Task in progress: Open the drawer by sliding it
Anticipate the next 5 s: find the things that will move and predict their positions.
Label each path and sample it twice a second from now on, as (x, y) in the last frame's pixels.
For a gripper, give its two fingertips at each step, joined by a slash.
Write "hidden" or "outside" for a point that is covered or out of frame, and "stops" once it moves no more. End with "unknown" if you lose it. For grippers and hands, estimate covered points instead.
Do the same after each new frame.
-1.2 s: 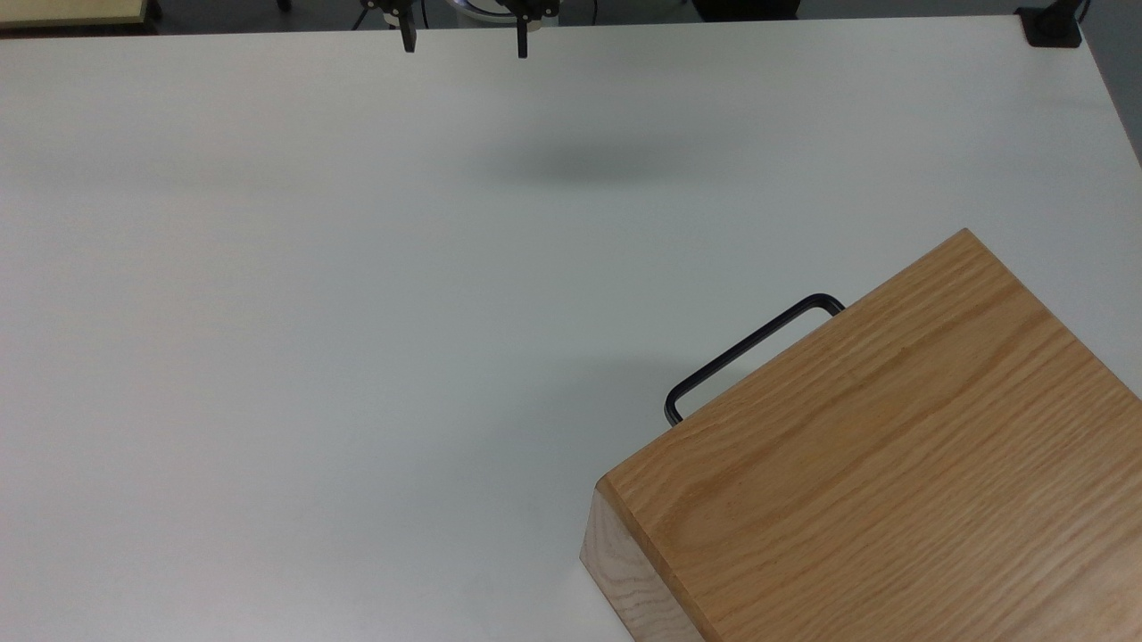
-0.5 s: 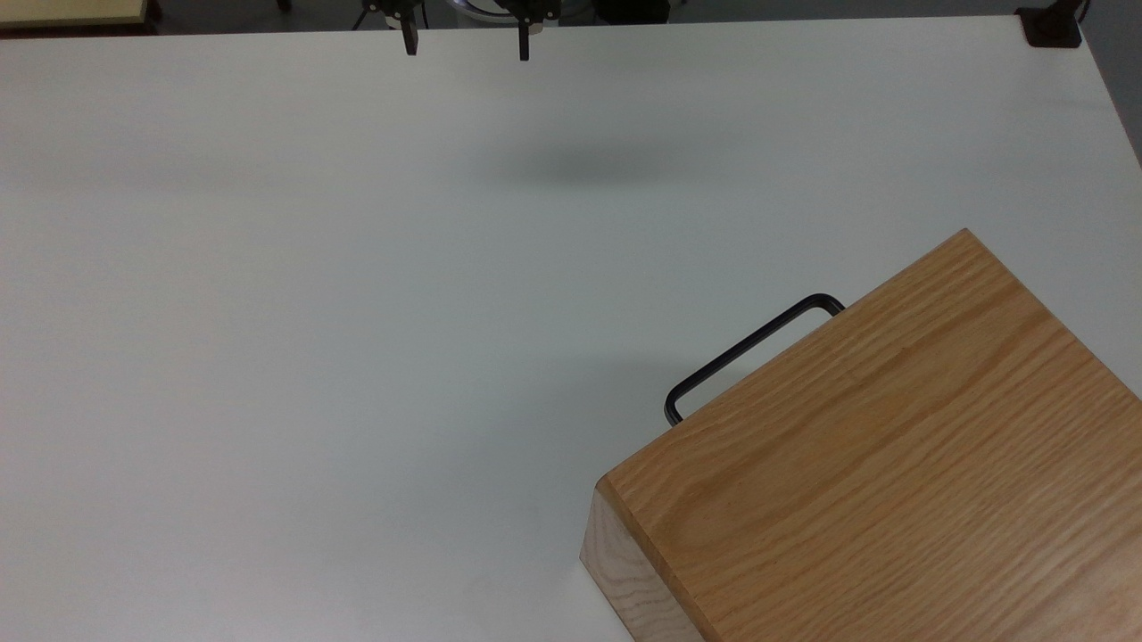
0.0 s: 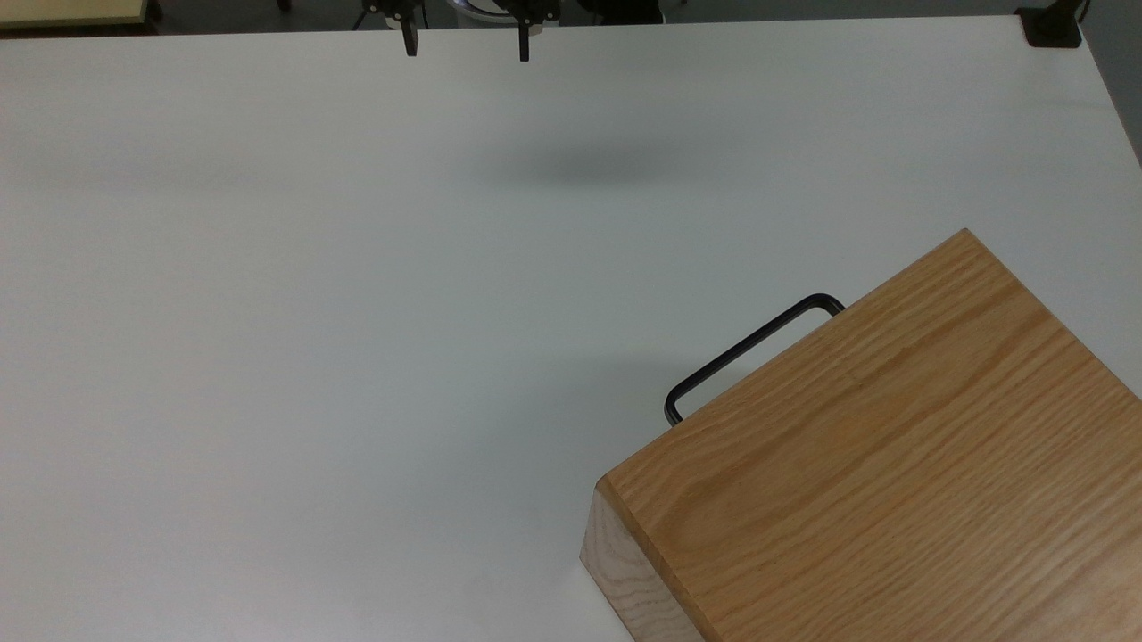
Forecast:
wooden drawer with black handle: (867, 494) (867, 494) (867, 494) (867, 494) (867, 494) (867, 494) (867, 494) (867, 494) (829, 449) (756, 366) (719, 322)
gripper: (420, 54)/(520, 59) (454, 76)/(550, 90) (500, 169)/(568, 199) (608, 264)/(657, 287) (666, 312)/(717, 334) (712, 332)/(749, 345) (724, 349)/(753, 359) (737, 353)/(751, 358) (712, 328)/(725, 333) (615, 227)/(626, 234) (534, 181)/(534, 181)

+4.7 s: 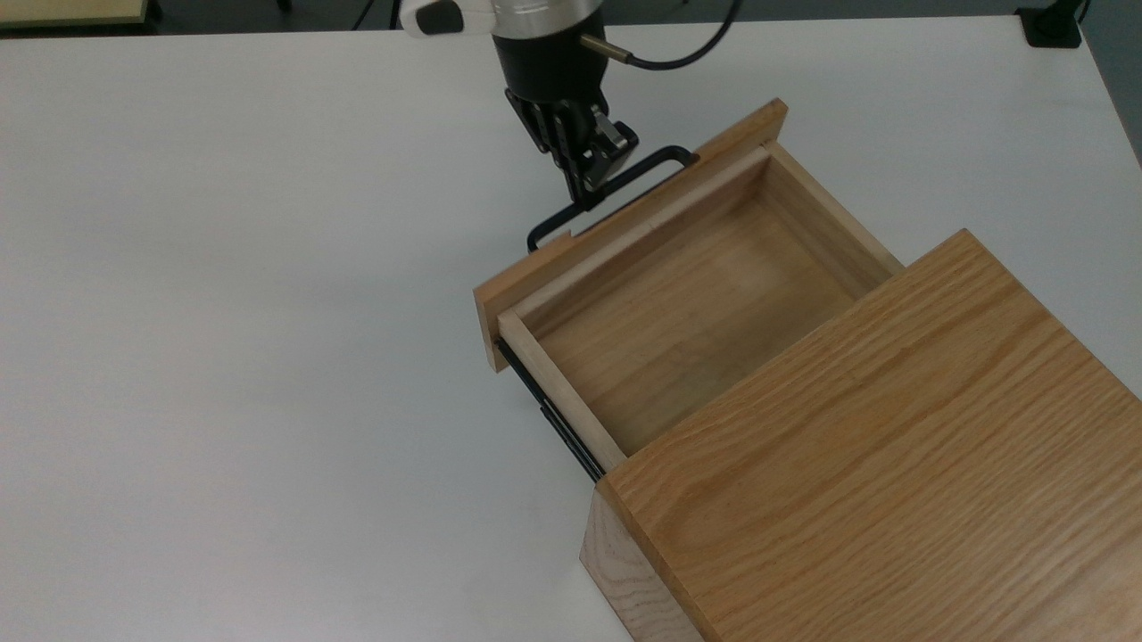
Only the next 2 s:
gripper: (583, 199)/(591, 204) (522, 171)/(527, 174) (472, 116)/(525, 156) outside outside

